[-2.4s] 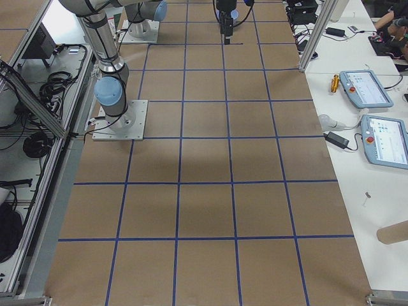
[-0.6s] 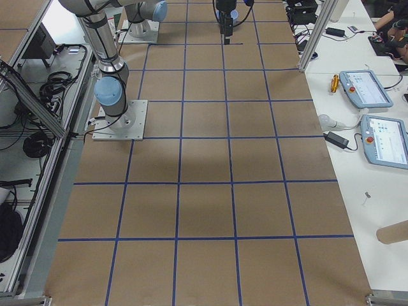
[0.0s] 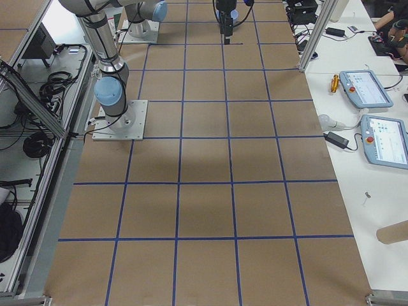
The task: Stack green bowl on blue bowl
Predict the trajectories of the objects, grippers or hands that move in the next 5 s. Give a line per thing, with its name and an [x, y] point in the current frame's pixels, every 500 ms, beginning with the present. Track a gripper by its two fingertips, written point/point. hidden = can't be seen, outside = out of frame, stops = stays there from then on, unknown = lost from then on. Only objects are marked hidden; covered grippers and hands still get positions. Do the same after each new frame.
robot's left gripper: outside outside outside outside outside outside outside outside outside [217, 0]/[216, 0] [213, 3]/[212, 3]

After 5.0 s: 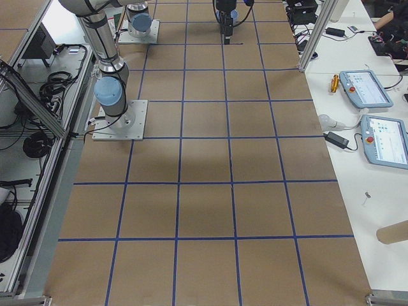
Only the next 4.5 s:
robot's left gripper: [213, 3]/[212, 3] [214, 5]/[213, 5] [212, 7]/[212, 7] [214, 8]/[211, 8] [220, 2]/[209, 4] outside outside outside outside outside

